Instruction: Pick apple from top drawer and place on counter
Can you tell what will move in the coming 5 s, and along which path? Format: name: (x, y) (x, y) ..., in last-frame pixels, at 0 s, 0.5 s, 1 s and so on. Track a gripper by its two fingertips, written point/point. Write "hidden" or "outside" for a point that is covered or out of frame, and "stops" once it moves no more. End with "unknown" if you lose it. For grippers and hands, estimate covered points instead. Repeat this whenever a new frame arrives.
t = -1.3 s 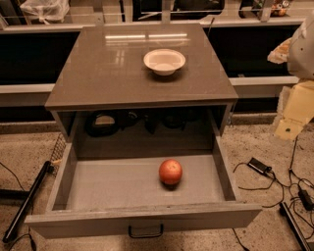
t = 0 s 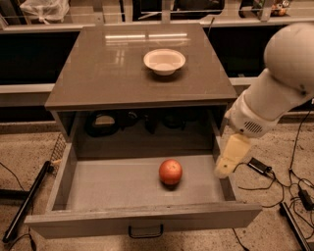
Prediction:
red apple: (170, 172) (170, 172) (170, 172) (170, 172) (170, 172) (170, 172) (170, 172) (170, 172) (170, 174) (169, 177) (168, 178)
robot gripper: (220, 175)/(226, 115) (204, 185)/(210, 128) (188, 194)/(194, 140) (182, 196)/(187, 143) (176, 197)/(180, 145) (170, 201)/(174, 148) (169, 200)/(172, 149) (170, 198)/(172, 148) (167, 195)/(168, 154) (163, 192)/(163, 163) (160, 192)/(159, 166)

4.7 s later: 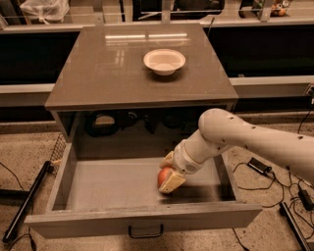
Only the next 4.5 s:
red apple: (169, 178) (169, 174) (173, 160) (183, 128) (188, 99) (192, 89) (196, 79) (199, 81) stops
robot gripper: (161, 191)/(161, 166) (162, 186)/(161, 161) (166, 171)/(164, 147) (175, 137)/(175, 114) (178, 106)/(179, 85) (181, 95)/(183, 77) (184, 83)/(187, 69) (187, 86)/(190, 71) (185, 86)/(189, 71) (186, 90)/(193, 66)

